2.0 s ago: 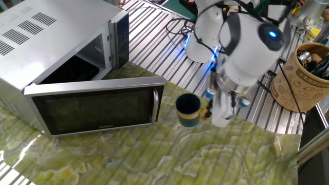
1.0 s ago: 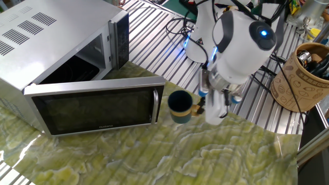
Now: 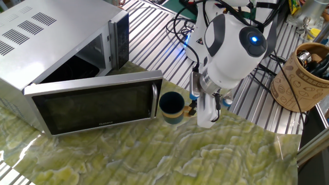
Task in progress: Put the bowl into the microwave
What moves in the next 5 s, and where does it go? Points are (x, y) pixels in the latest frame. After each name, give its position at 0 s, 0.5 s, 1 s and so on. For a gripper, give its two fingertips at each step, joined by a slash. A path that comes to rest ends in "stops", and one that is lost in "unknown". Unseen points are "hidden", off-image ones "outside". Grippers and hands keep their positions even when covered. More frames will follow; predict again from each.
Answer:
dark teal mug with yellow handle: (173, 107) (179, 110) (184, 111) (189, 110) (189, 107) (178, 97) (166, 89) (156, 82) (145, 76) (139, 70) (133, 61)
gripper: (190, 110)/(190, 113) (196, 112)/(196, 114) (206, 116)/(206, 119) (214, 115)/(215, 118) (213, 111)/(213, 114) (203, 99)/(203, 102) (194, 91)/(195, 95) (185, 88)/(186, 91) (172, 79)/(172, 83) (163, 74)/(163, 77) (159, 65)/(159, 69)

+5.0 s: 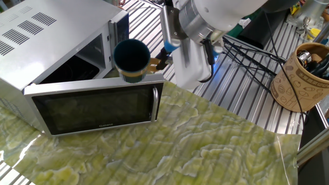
dark teal mug with yellow handle: (133, 61) (130, 56) (125, 55) (122, 55) (122, 51) (118, 42) (116, 45) (117, 56) (118, 70) (119, 82) (123, 89)
silver microwave door with black glass: (97, 104) (97, 104) (97, 104) (97, 104) (97, 104) (97, 104) (97, 104) (97, 104) (98, 108) (98, 114) (98, 117)
gripper: (158, 63)/(159, 67) (155, 58)/(155, 61) (148, 57)/(148, 61) (147, 59)/(148, 62) (148, 57)/(148, 60) (140, 36)/(141, 39) (139, 47)/(139, 50) (139, 56)/(139, 59) (139, 70)/(139, 73) (139, 82)/(139, 84) (144, 91)/(144, 93)

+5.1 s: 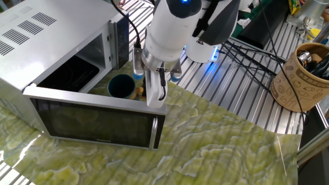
dark teal mug with yellow handle: (124, 90) (127, 94) (134, 104) (140, 113) (139, 118) (127, 115) (121, 113) (120, 111) (116, 106) (113, 100) (113, 98)
silver microwave door with black glass: (98, 118) (98, 116) (97, 121) (95, 128) stops
gripper: (144, 91)/(144, 94) (148, 96)/(148, 98) (155, 105)/(155, 108) (165, 119)/(165, 121) (162, 119)/(162, 122) (145, 113)/(146, 116) (141, 112)/(142, 115) (140, 111)/(141, 114) (136, 106)/(136, 108) (132, 99)/(132, 101) (130, 97)/(130, 100)

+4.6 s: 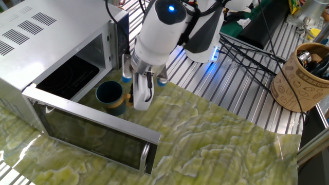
dark teal mug with yellow handle: (112, 98) (113, 99) (115, 99) (115, 98) (107, 86) (102, 78) (99, 74) (94, 71) stops
gripper: (132, 98)/(132, 101) (131, 98)/(131, 100) (133, 98)/(133, 100) (133, 96)/(132, 98) (124, 86)/(124, 88) (117, 79)/(116, 81) (116, 78)/(116, 80) (109, 74)/(108, 76) (105, 74)/(104, 76) stops

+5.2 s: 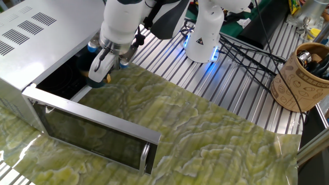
dark teal mug with yellow handle: (91, 71) (86, 70) (80, 70) (78, 70) (77, 71) stops
gripper: (106, 75)/(105, 76) (105, 75)/(104, 77) (94, 73)/(93, 75) (91, 74)/(90, 76) (91, 75)/(89, 77) stops

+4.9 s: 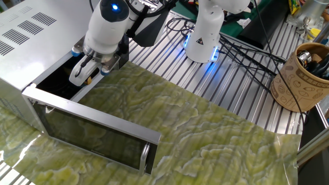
gripper: (89, 76)/(87, 78) (89, 76)/(87, 78) (91, 74)/(84, 81) (98, 71)/(84, 87) (105, 73)/(92, 89) (110, 77)/(97, 94) (109, 79)/(96, 96) (108, 82)/(95, 99) stops

